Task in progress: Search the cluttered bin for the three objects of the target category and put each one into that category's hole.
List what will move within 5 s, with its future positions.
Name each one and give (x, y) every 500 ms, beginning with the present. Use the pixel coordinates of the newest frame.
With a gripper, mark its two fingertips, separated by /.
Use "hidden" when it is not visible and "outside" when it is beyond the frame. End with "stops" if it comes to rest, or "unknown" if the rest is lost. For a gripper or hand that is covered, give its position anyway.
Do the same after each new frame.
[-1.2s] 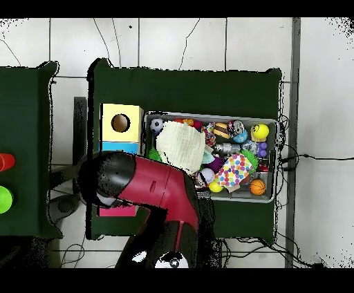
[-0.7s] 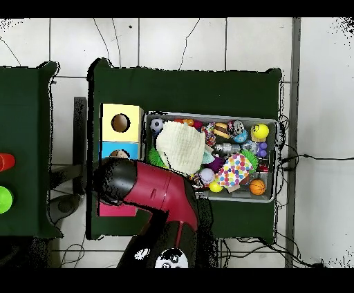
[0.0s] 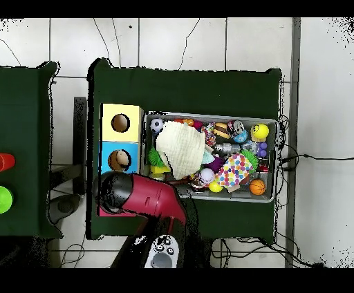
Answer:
gripper: (130, 191)/(139, 198) (125, 196)/(134, 203) (123, 196)/(132, 202) (124, 195)/(133, 202) (131, 195)/(139, 202) (136, 193)/(145, 201) (128, 186)/(137, 195) (116, 183)/(125, 190) (112, 184)/(121, 191) (115, 182)/(124, 188) (117, 178)/(126, 185)

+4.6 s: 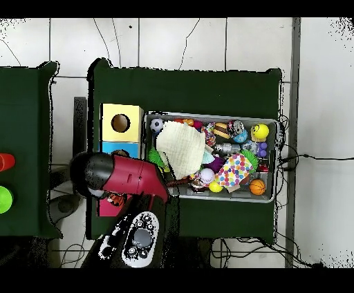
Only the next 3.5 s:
gripper: (115, 181)/(124, 187) (117, 178)/(126, 185) (117, 178)/(126, 185) (117, 180)/(126, 187) (115, 191)/(124, 199) (109, 203)/(119, 210) (114, 212)/(123, 219) (120, 213)/(129, 220)

